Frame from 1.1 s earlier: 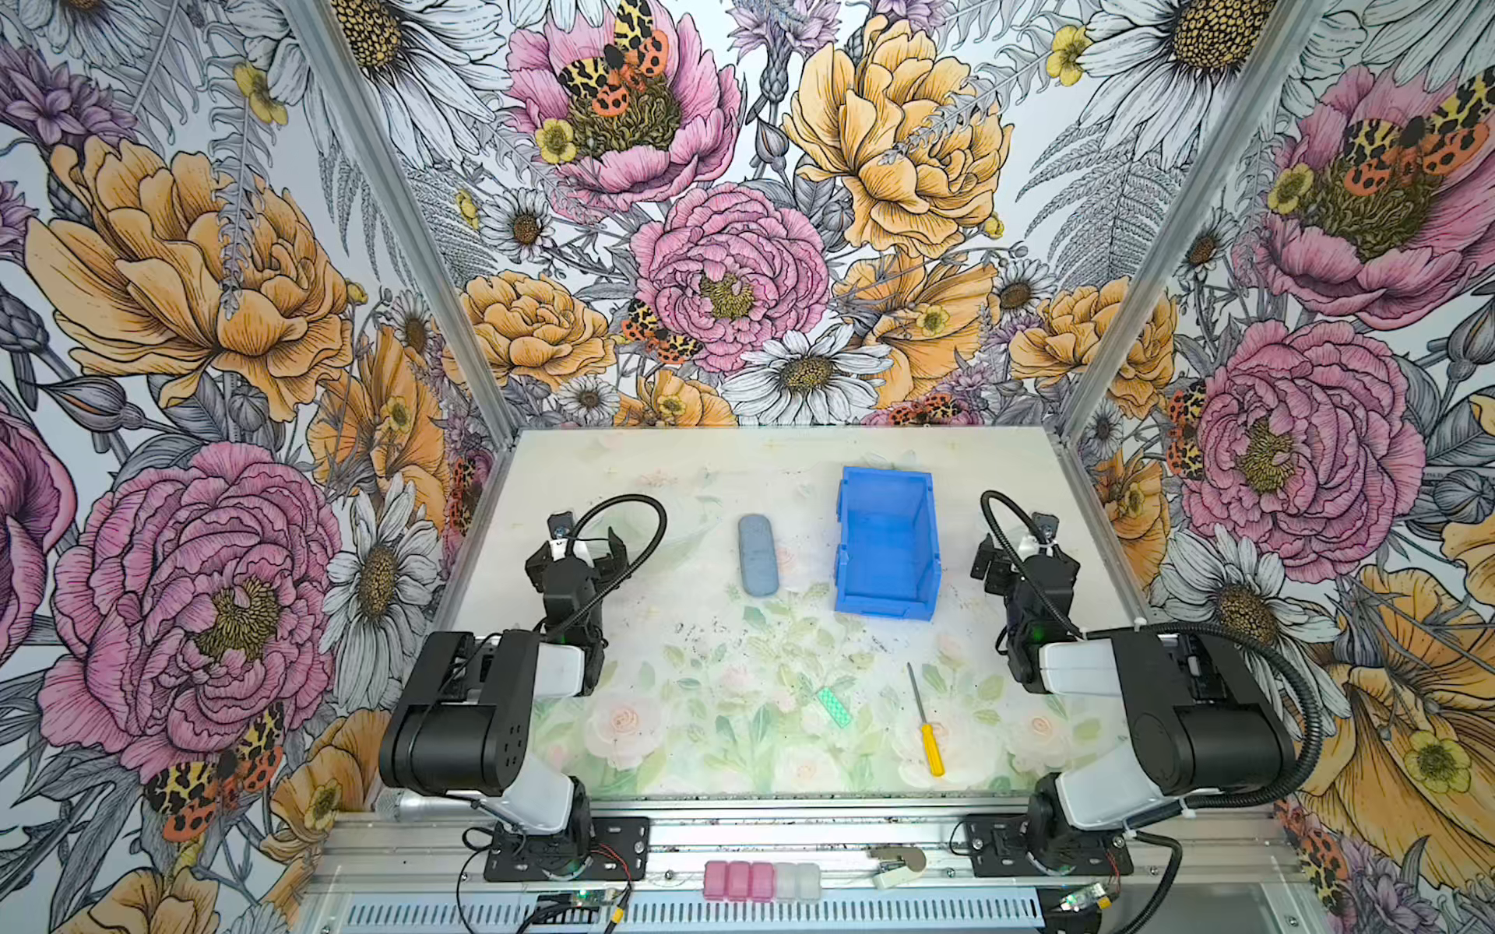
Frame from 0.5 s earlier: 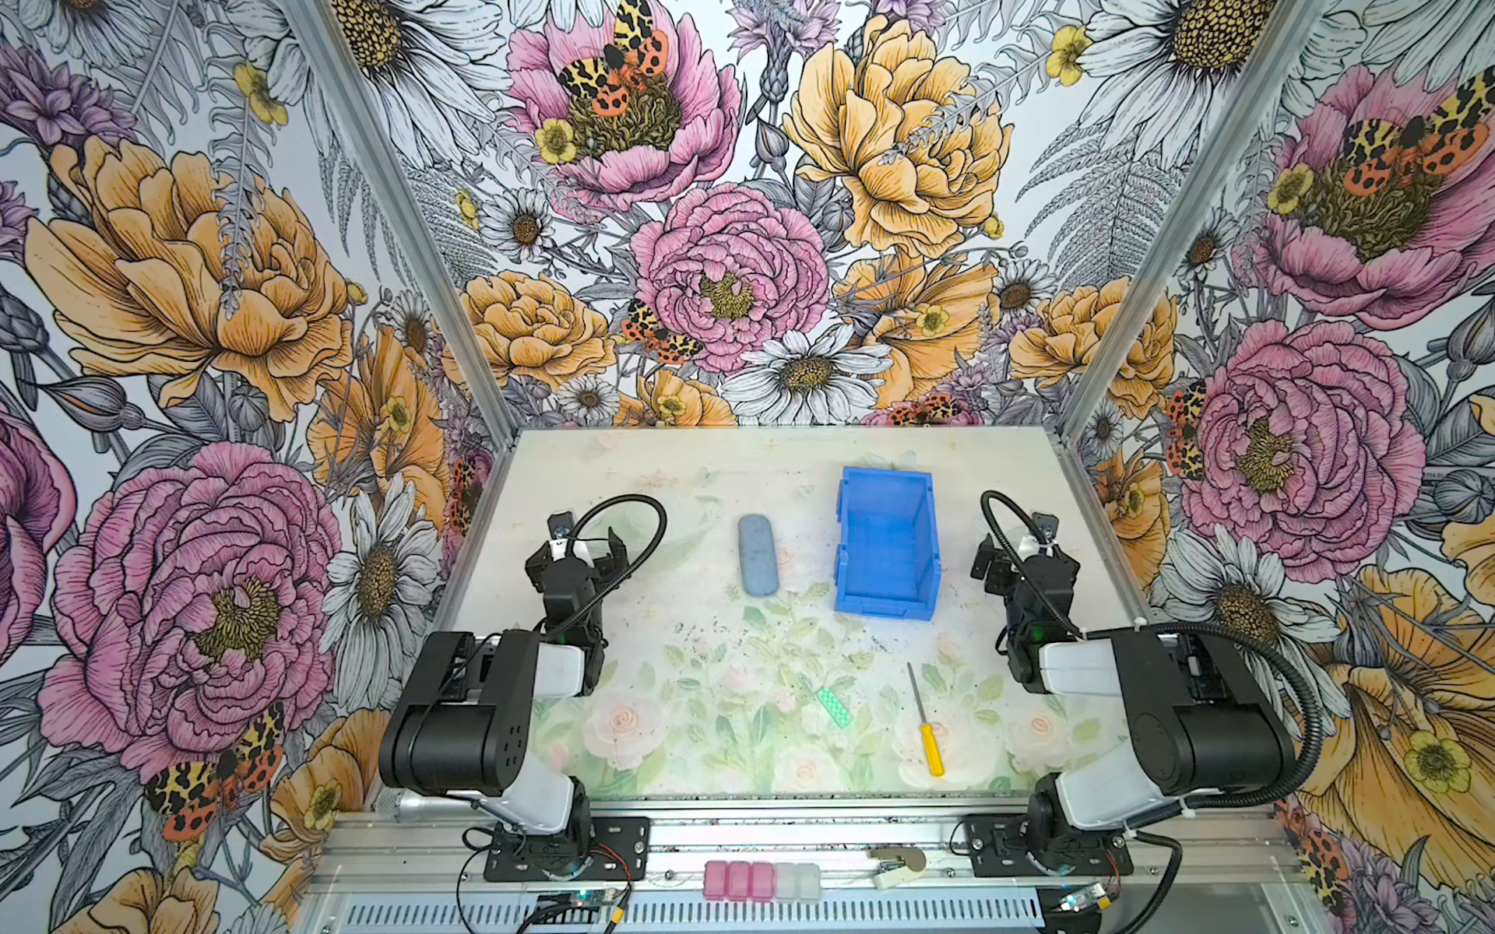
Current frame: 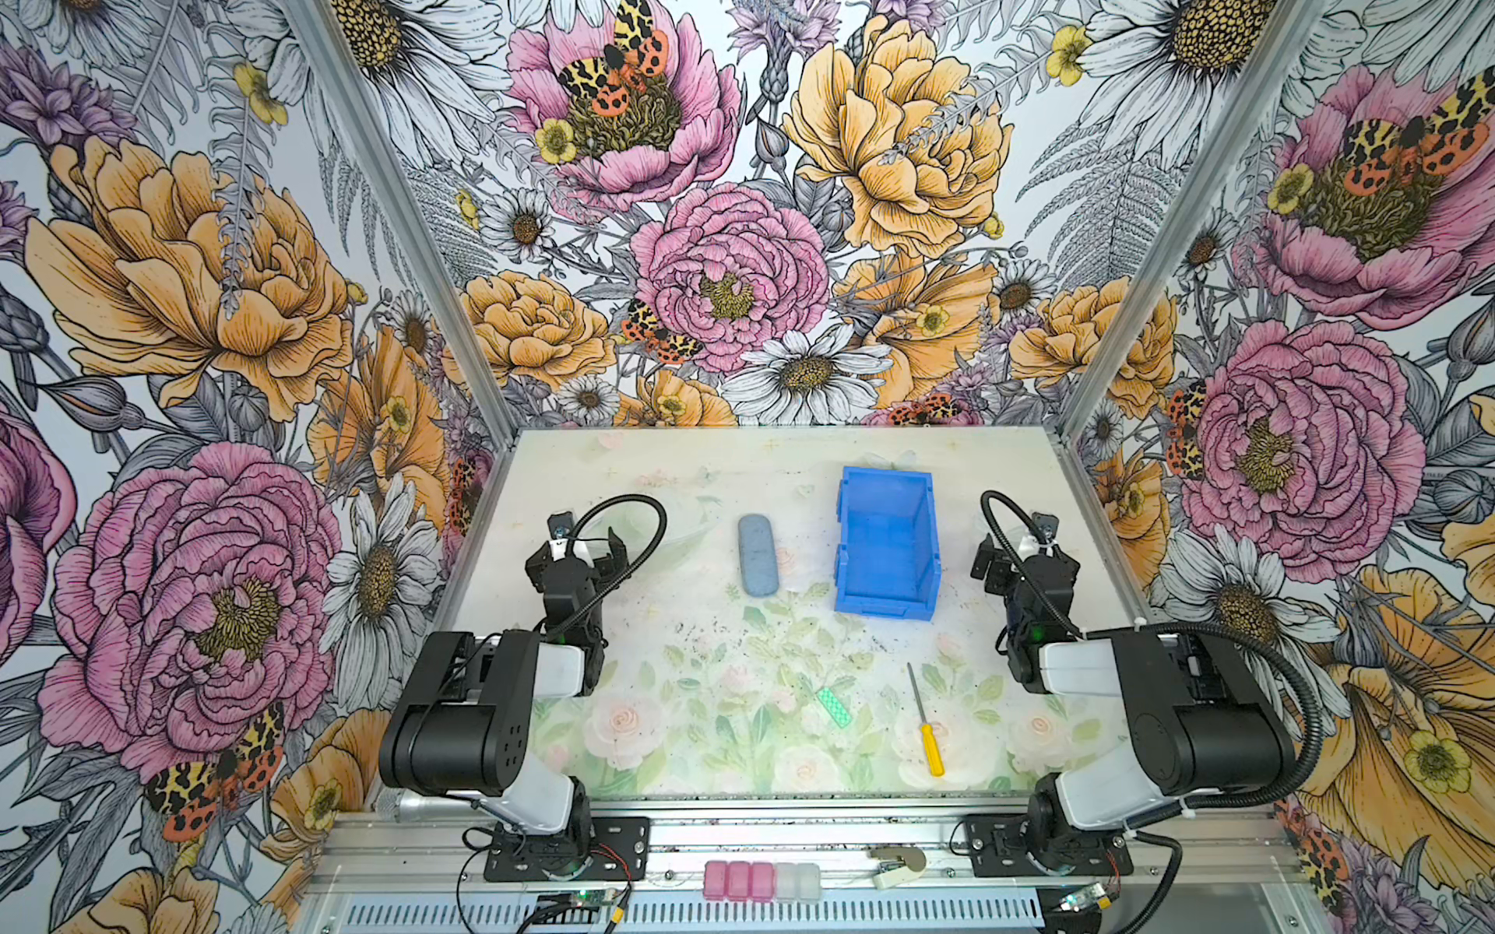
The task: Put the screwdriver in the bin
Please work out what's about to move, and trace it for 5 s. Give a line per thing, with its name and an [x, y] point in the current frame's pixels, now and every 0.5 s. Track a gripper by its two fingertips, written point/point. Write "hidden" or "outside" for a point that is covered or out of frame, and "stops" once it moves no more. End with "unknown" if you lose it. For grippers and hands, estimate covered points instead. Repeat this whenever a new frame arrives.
left gripper: [582, 542]/[614, 530] [582, 542]/[614, 530] [572, 533]/[605, 521] [582, 526]/[616, 517] [631, 537]/[662, 531] [671, 562]/[704, 556] [691, 574]/[726, 572] [695, 577]/[730, 576] [717, 593]/[757, 600] stops
right gripper: [983, 539]/[1014, 549] [983, 539]/[1014, 549] [999, 529]/[1030, 540] [1008, 528]/[1040, 541] [962, 574]/[996, 582] [911, 620]/[949, 625] [895, 667]/[935, 669] [896, 711]/[940, 711] [909, 737]/[945, 734] stops

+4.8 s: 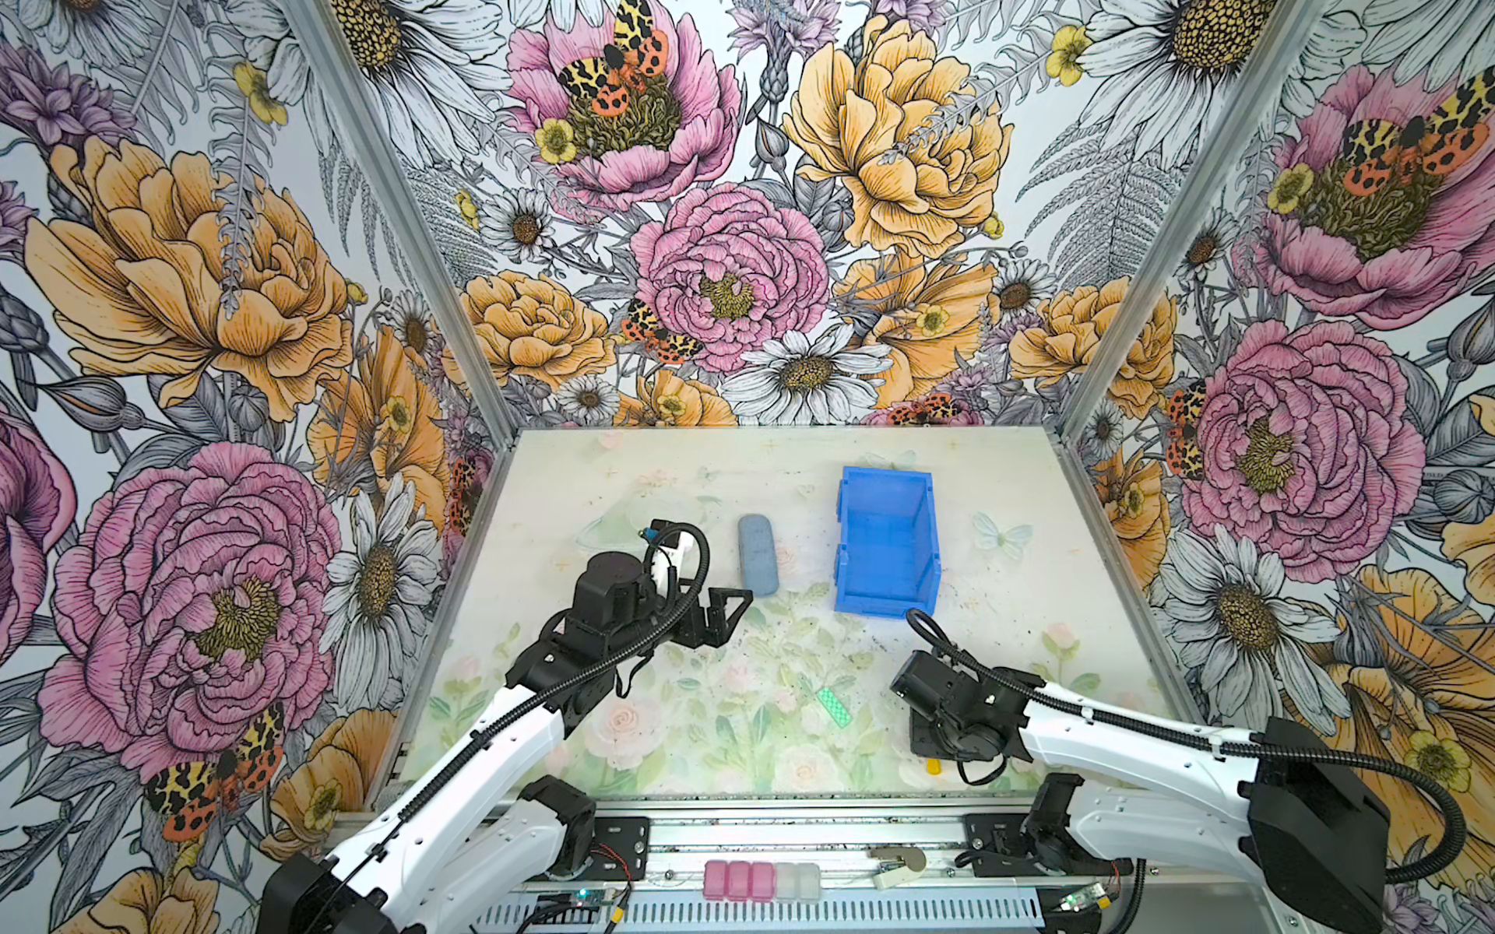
yellow-handled screwdriver: [923, 719] [914, 698] [899, 661] [898, 597] [897, 532] [883, 532] [880, 537] [879, 545] [881, 560] stops
left gripper: [713, 588]/[755, 593] [706, 583]/[746, 586] [698, 579]/[738, 579] [700, 576]/[738, 576] [701, 572]/[738, 572] [691, 567]/[731, 567] [686, 564]/[724, 562] [677, 562]/[714, 557] [663, 560]/[698, 553] [608, 560]/[640, 550] [579, 556]/[610, 544]
right gripper: [918, 740]/[937, 738] [910, 720]/[928, 718] [895, 689]/[913, 686] [892, 619]/[910, 616] [890, 549]/[906, 546] [876, 546]/[895, 544] [873, 549]/[892, 547] [873, 541]/[897, 540] [878, 516]/[916, 518] [950, 541]/[983, 548] [990, 550]/[1020, 560]

